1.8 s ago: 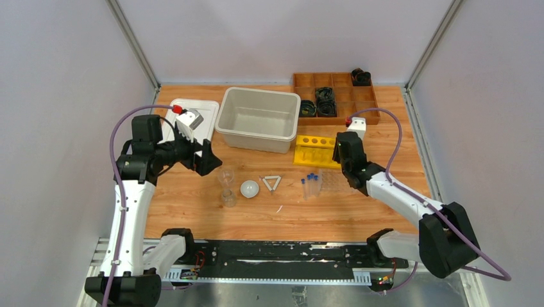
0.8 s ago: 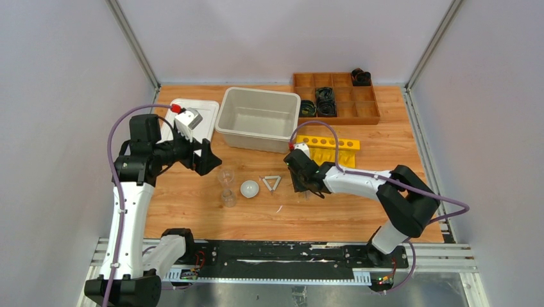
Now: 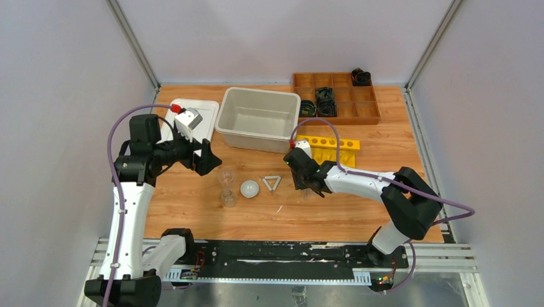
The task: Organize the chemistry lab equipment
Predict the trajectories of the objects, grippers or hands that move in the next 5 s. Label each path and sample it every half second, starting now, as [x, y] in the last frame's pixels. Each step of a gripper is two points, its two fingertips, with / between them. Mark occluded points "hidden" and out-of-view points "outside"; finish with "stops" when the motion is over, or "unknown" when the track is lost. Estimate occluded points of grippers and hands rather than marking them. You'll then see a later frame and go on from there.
blue-capped test tube: [304, 188] [301, 190] [287, 173] [233, 151] [220, 143] [216, 142] [215, 147] [229, 150] hidden hidden hidden
robot's left gripper: [203, 146]/[222, 160] [203, 146]/[222, 160] [207, 147]/[224, 161] [212, 150]/[227, 162] [221, 155]/[224, 158] [218, 154]/[220, 157] [217, 155]/[219, 157] [213, 153]/[222, 163] [208, 149]/[225, 165] stops
robot's right gripper: [298, 182]/[304, 180] [298, 183]/[298, 183] [276, 150]/[276, 150] [224, 138]/[224, 138] [216, 136]/[216, 136] [212, 131]/[224, 128] [212, 143]/[218, 140] [214, 142]/[216, 141] [295, 148]/[298, 147] [330, 160]/[333, 160] [325, 161]/[327, 160]

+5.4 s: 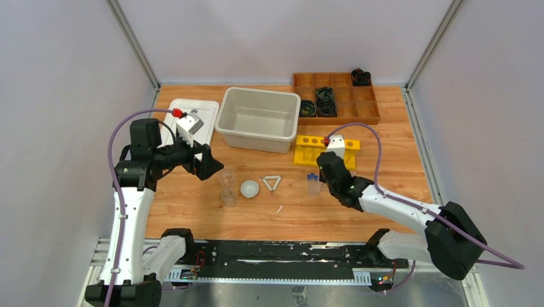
blue-capped test tube: [309, 186] [309, 186] [309, 186] hidden hidden [300, 190] [294, 183] [257, 155] [228, 145] [219, 144] [216, 144]
robot's left gripper: [206, 149]/[224, 164] [206, 149]/[224, 164] [206, 149]/[224, 164] [206, 148]/[223, 163] [206, 148]/[223, 163] [205, 148]/[223, 163] [206, 147]/[223, 163] [212, 147]/[228, 161] [216, 149]/[228, 159] [222, 153]/[224, 155] [220, 154]/[222, 155]
robot's right gripper: [324, 165]/[327, 165] [324, 169]/[327, 169] [323, 166]/[336, 167] [303, 169]/[314, 168] [302, 184]/[311, 182] [297, 183]/[303, 182] [293, 180]/[295, 180] [254, 143]/[255, 143] [218, 141]/[219, 141] [215, 140]/[222, 138] [210, 136]/[221, 132]

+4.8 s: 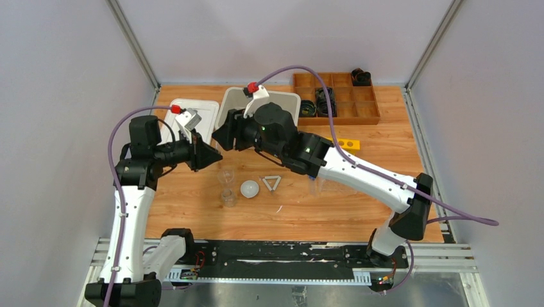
blue-capped test tube: [216, 144] hidden hidden hidden hidden hidden hidden hidden [326, 186] hidden hidden
robot's left gripper: [221, 153]/[222, 155] [220, 154]/[221, 156] [211, 149]/[227, 165] stops
robot's right gripper: [213, 134]/[225, 131] [211, 144]/[217, 142] [241, 148]/[243, 147] [332, 167]/[334, 167] [330, 173]/[332, 173] [326, 175]/[328, 175] [324, 177]/[327, 177] [324, 180]/[327, 180] [321, 162]/[333, 162] [300, 176]/[307, 175] [303, 183]/[310, 182]

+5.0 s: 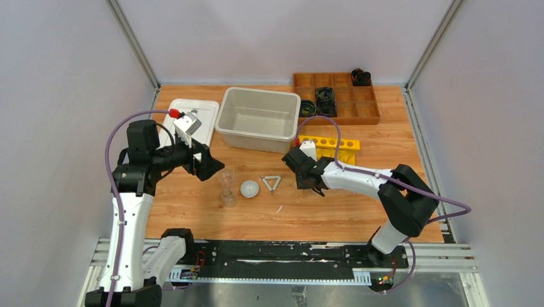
blue-capped test tube: hidden hidden hidden [299, 185] [242, 148] [225, 144] [220, 144] [219, 148] [218, 151] [224, 158] hidden
robot's left gripper: [207, 148]/[225, 164] [207, 148]/[225, 164] [207, 148]/[225, 164] [207, 146]/[224, 162] [209, 146]/[226, 160] [214, 147]/[227, 157] [222, 151]/[225, 154] [220, 153]/[222, 154] [219, 156]/[220, 158] [214, 153]/[224, 164] [207, 149]/[225, 165]
robot's right gripper: [303, 183]/[310, 182] [304, 183]/[312, 182] [299, 177]/[304, 176] [291, 173]/[293, 173] [240, 140]/[242, 140] [220, 138]/[221, 138] [215, 141]/[217, 141] [213, 134]/[224, 132] [213, 148]/[221, 146] [215, 146]/[217, 145] [306, 147]/[308, 146]

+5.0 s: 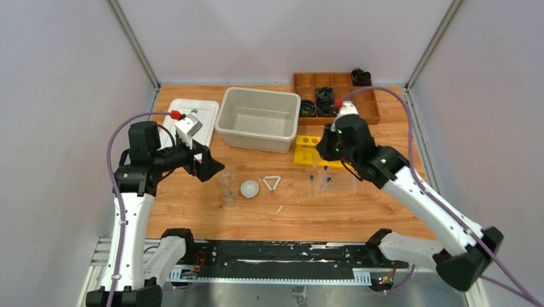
blue-capped test tube: [312, 186] [312, 186] [312, 186] [312, 186] [312, 186] [312, 186] [312, 186] [310, 186] [302, 188] [298, 191] [295, 193]
robot's right gripper: [316, 147]/[318, 147] [352, 166]/[354, 166] [347, 163]/[349, 164] [342, 162]/[345, 163] [341, 166]/[343, 167] [331, 150]/[342, 152] [300, 175]/[312, 173] [301, 182]/[313, 180] [290, 180]/[300, 179] [289, 180]/[290, 180] [286, 172]/[286, 172]

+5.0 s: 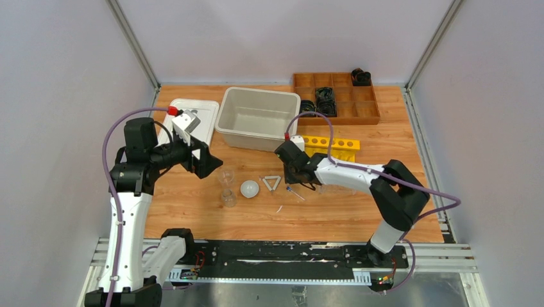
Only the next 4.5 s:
blue-capped test tube: [295, 193] [295, 193] [294, 195] hidden [296, 196] [295, 195] [269, 158] [238, 148] [224, 144] hidden
robot's left gripper: [205, 145]/[223, 161] [207, 146]/[225, 161] [213, 152]/[228, 167] [212, 152]/[228, 167] [211, 150]/[227, 166] [211, 149]/[226, 165] [208, 147]/[225, 163] [211, 148]/[227, 162] [217, 150]/[228, 160] [221, 154]/[222, 155]
robot's right gripper: [289, 178]/[289, 178] [272, 149]/[272, 149] [258, 146]/[263, 145] [280, 185]/[294, 179] [287, 192]/[300, 185] [289, 192]/[292, 191] [275, 162]/[275, 162] [237, 140]/[237, 140] [219, 138]/[219, 138] [212, 140]/[222, 137]

